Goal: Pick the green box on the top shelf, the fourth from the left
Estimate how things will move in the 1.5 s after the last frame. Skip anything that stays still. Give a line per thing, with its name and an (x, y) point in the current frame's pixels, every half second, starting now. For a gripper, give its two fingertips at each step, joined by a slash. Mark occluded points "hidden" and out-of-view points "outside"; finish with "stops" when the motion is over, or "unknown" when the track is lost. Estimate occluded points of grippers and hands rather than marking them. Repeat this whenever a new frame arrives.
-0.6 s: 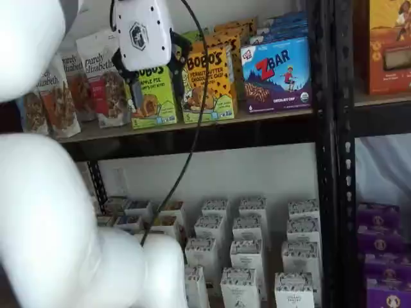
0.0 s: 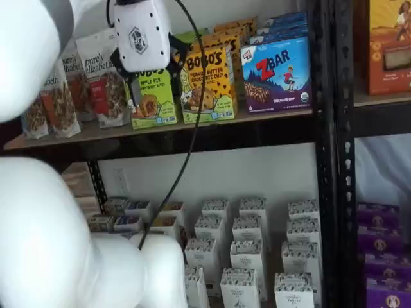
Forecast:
white gripper with black fingers: (137, 105)/(178, 95) (140, 100)/(179, 92) (140, 85)/(176, 77) (136, 75)/(170, 71)

